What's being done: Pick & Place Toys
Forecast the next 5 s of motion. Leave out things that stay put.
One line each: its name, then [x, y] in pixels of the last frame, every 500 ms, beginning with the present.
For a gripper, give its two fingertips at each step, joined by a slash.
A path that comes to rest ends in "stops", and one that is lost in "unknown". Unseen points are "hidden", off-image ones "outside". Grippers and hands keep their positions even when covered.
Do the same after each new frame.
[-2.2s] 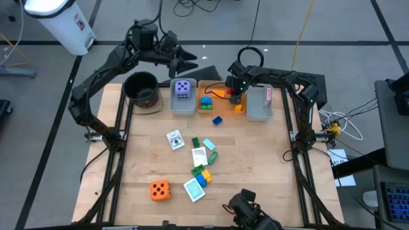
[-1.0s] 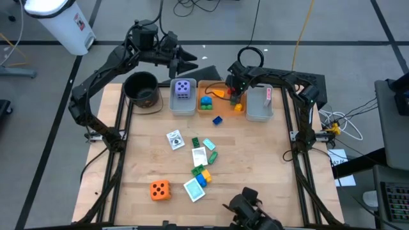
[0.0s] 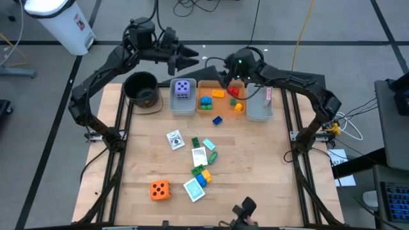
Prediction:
robot's left gripper: [198, 54]/[198, 61] [182, 57]/[182, 67] [171, 70]/[170, 79] [175, 105]/[175, 113] [183, 138]/[186, 146] [174, 144]/[181, 150] [171, 131]/[180, 132] [171, 125]/[180, 125] [170, 130]/[185, 128] [170, 135]/[185, 131] [172, 136]/[187, 132]
robot's right gripper: [218, 73]/[223, 67] [213, 74]/[218, 68] [229, 86]/[234, 78] [230, 130]/[232, 123] [227, 159]/[228, 152] [226, 161]/[227, 153] [224, 154]/[225, 147] stops

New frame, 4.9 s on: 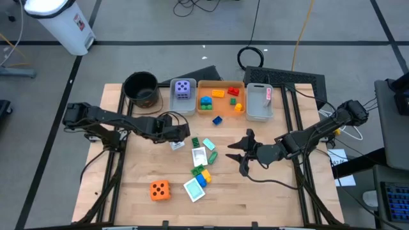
white playing card box: [176, 139] [176, 139] [176, 139] [177, 140] [177, 140] [177, 140] [176, 140] [175, 141] [175, 141] [179, 137] [187, 130]
robot's left gripper: [172, 136]/[187, 132] [169, 138]/[184, 134] [165, 139]/[180, 134] [172, 148]/[185, 139] [174, 147]/[186, 138] [168, 148]/[182, 140] [166, 149]/[180, 141] [166, 149]/[180, 141] [168, 148]/[179, 142] [170, 147]/[181, 143] [177, 136]/[188, 134]
robot's right gripper: [226, 155]/[228, 148] [222, 137]/[225, 132] [223, 116]/[226, 111] [230, 123]/[231, 117] stops

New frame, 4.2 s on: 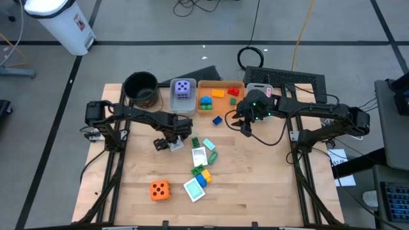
white playing card box: [174, 141] [183, 134] [191, 128] [199, 121] [207, 128] [214, 135] [217, 138] [218, 138] [218, 137] [219, 135] [221, 129]
robot's left gripper: [167, 148]/[179, 142] [172, 146]/[184, 142] [184, 129]/[194, 127] [197, 127]/[200, 124] [206, 135]/[205, 130] [215, 144]/[214, 139] [217, 145]/[217, 140] [218, 146]/[218, 141] [218, 146]/[217, 140] [219, 143]/[218, 137] [219, 143]/[218, 136]
robot's right gripper: [231, 124]/[232, 118] [231, 124]/[232, 118] [229, 130]/[228, 124] [223, 119]/[220, 112] [222, 119]/[219, 113] [224, 126]/[219, 121] [231, 134]/[224, 129] [229, 119]/[224, 115] [236, 124]/[229, 120] [228, 133]/[222, 127] [226, 131]/[224, 130]

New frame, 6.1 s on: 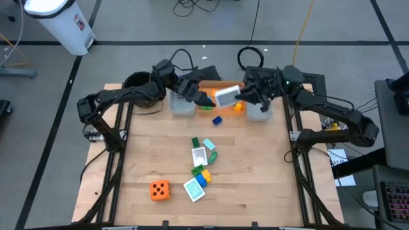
white playing card box: [228, 96] [244, 75] [250, 73] [253, 76] [256, 79] [257, 85] [259, 91] [260, 94] stops
robot's left gripper: [215, 107]/[209, 102] [214, 95]/[208, 93] [213, 95]/[206, 94] [208, 81]/[200, 83] [186, 56]/[180, 59] [181, 63]/[180, 66] stops
robot's right gripper: [235, 95]/[234, 93] [245, 77]/[246, 76] [254, 64]/[256, 63] [254, 67]/[256, 66] [256, 81]/[258, 81] [256, 87]/[258, 87] [259, 93]/[261, 93] stops

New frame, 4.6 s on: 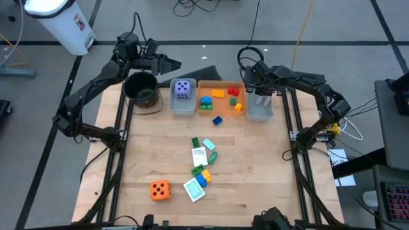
robot's left gripper: [181, 64]/[180, 67] [181, 64]/[180, 67] [181, 64]/[180, 67] [181, 64]/[180, 67] [181, 64]/[180, 67] [181, 64]/[180, 67] [181, 64]/[180, 67] [181, 59]/[181, 60] [197, 89]/[196, 95] [200, 127]/[205, 138] [197, 155]/[205, 167]
robot's right gripper: [259, 94]/[261, 94] [260, 93]/[261, 94] [259, 92]/[262, 93] [259, 92]/[263, 93] [258, 92]/[263, 93] [259, 89]/[263, 90] [242, 68]/[245, 69] [227, 53]/[230, 53] [211, 83]/[213, 81] [220, 139]/[221, 134] [221, 157]/[222, 152]

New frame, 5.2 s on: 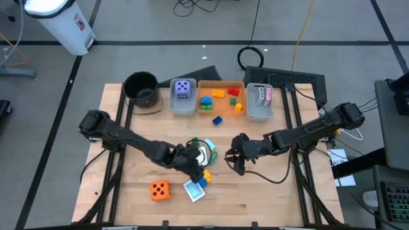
large green toy block: [197, 170] [197, 170] [197, 170] [197, 170] [197, 170] [197, 170] [197, 164] [196, 151] [199, 140] [200, 118] [204, 122]
robot's left gripper: [195, 158]/[204, 170] [183, 157]/[192, 169] [186, 155]/[195, 167] [187, 156]/[195, 168] [186, 160]/[194, 172] [188, 163]/[193, 169] [189, 165]/[191, 167] [191, 154]/[192, 155] [197, 143]/[198, 144] [201, 126]/[201, 125] [203, 124]/[203, 123]
robot's right gripper: [225, 159]/[226, 154] [234, 161]/[235, 156] [235, 160]/[236, 156] [235, 160]/[236, 156] [235, 160]/[236, 156] [234, 160]/[236, 156] [234, 160]/[236, 156] [232, 160]/[233, 156] [225, 155]/[224, 150] [231, 135]/[234, 128] [221, 141]/[224, 133]

